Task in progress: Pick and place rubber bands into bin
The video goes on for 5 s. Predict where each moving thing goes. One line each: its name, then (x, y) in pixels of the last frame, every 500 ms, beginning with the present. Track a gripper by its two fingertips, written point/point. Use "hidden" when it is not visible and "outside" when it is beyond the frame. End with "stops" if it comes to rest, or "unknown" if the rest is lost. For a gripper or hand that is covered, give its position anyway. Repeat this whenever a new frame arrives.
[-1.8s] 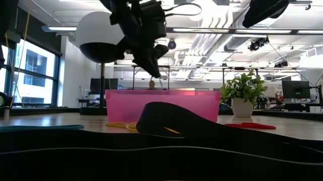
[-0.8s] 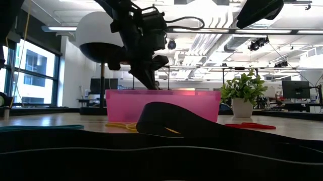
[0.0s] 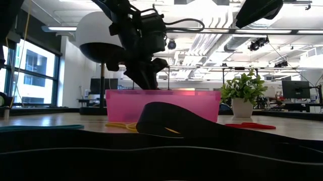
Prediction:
wide black rubber band: (212, 129) (212, 129) (212, 129) (212, 129) (212, 129) (212, 129) (214, 132) (214, 132) (214, 132) (218, 132) (206, 112)
robot's left gripper: (154, 85)/(149, 85) (143, 60)/(134, 56) (100, 7)/(80, 1) (54, 13)/(29, 4) outside outside (58, 1)/outside (60, 1)/outside (59, 1)/outside (60, 1)/outside (66, 0)/outside
robot's right gripper: (240, 19)/(238, 26) (260, 48)/(255, 52) (257, 54)/(252, 58) (319, 16)/(287, 39) outside/(299, 86) outside/(306, 134) outside outside outside outside/(322, 167) (226, 53)/(226, 53)

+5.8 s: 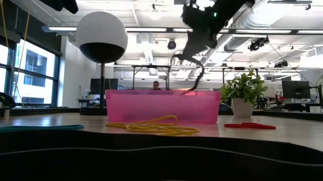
wide black rubber band: (188, 79) (186, 93) (186, 106) (186, 110) hidden hidden hidden hidden hidden hidden hidden
teal rubber band: (39, 128) (39, 128) (39, 128) (39, 128) (39, 128) (39, 128) (39, 128) (39, 128) (38, 128) (45, 122) (57, 112)
robot's left gripper: (75, 0)/outside (79, 1)/outside (79, 1)/outside (79, 1)/outside (56, 12)/(35, 8) (75, 43)/(55, 40) (77, 94)/(61, 94) (86, 114)/(71, 116) (68, 126)/(63, 127) (65, 118)/(65, 118) (81, 88)/(81, 88)
robot's right gripper: (182, 57)/(182, 57) (185, 79)/(185, 79) (189, 97)/(189, 97) (187, 88)/(190, 89) (190, 33)/(191, 42) (219, 1)/(217, 14) outside/(231, 4) outside/(231, 5) stops

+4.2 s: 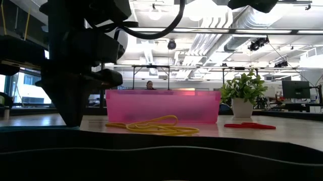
teal rubber band: (38, 128) (50, 118) (62, 108) (113, 82) (138, 67) (143, 75) (142, 89) hidden hidden hidden hidden
robot's left gripper: (62, 127)/(61, 127) (71, 104)/(71, 104) (96, 73)/(96, 73) (127, 33)/(127, 33) (149, 19)/(149, 19) (154, 33)/(154, 33) (148, 59)/(148, 59) (139, 81)/(139, 81) (143, 78)/(138, 79) (155, 25)/(146, 22) outside
robot's right gripper: outside/(229, 6) outside/(229, 6) outside/(230, 6) outside/(230, 6) outside/(229, 6) outside/(229, 6) outside/(228, 7) (227, 0)/(226, 9) (232, 15)/(231, 23) (262, 53)/(257, 57) (256, 44)/(249, 51)

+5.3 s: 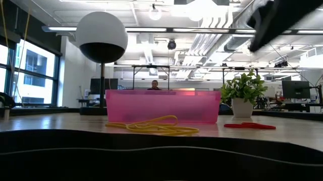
red rubber band: (250, 126) (250, 126) (250, 126) (250, 126) (244, 122) (237, 118) (181, 69) (181, 85) hidden hidden hidden
robot's left gripper: outside outside outside outside outside outside outside outside outside (73, 2)/outside (129, 62)/(120, 60)
robot's right gripper: (255, 47)/(249, 52) (288, 130)/(279, 128) (263, 119)/(255, 120) (270, 139)/(261, 139) (262, 141)/(262, 141) (232, 105)/(232, 105) (186, 44)/(186, 44) (183, 65)/(183, 65) (193, 89)/(194, 90) (182, 66)/(183, 74) (209, 49)/(204, 59)

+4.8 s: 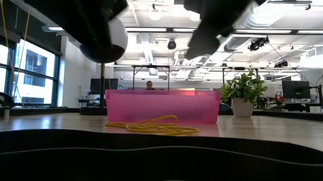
yellow rubber band: (151, 124) (151, 124) (151, 124) (152, 124) (154, 114) (163, 67) (173, 20) (171, 23) (124, 30) (152, 40) (159, 49)
yellow rubber band: (136, 127) (136, 127) (136, 127) (136, 127) (140, 121) (160, 89) (179, 58) (174, 40) (120, 80) (164, 78) (157, 74)
robot's left gripper: (109, 37)/(96, 34) (145, 77)/(139, 77) (159, 89)/(154, 90) (158, 114)/(154, 117) (156, 116)/(156, 116) (173, 71)/(173, 71) outside outside outside outside outside
robot's right gripper: (188, 47)/(184, 58) (242, 42)/(236, 52) (276, 29)/(269, 40) (279, 27)/(272, 38) (278, 26)/(272, 37) (275, 29)/(270, 38) (268, 32)/(264, 39) (266, 32)/(263, 39) (257, 34)/(255, 40) (260, 34)/(257, 41) (262, 31)/(258, 39)

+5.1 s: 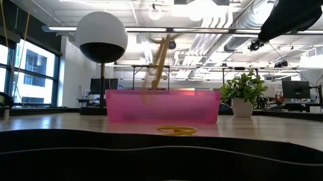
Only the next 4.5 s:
yellow rubber band: (160, 50) (101, 75) (112, 109) (119, 129) (119, 129) (119, 129) (120, 129) (125, 117) (143, 65) (158, 16)
yellow rubber band: (155, 73) (124, 120) (109, 126) (101, 129) stops
robot's left gripper: outside (117, 27)/(117, 27) (119, 44)/(108, 39) (126, 49)/(100, 46) (106, 107)/(89, 108) (112, 119)/(96, 120) (101, 131)/(87, 131) (97, 120)/(96, 120) (149, 1)/(149, 1) (169, 17)/(169, 17)

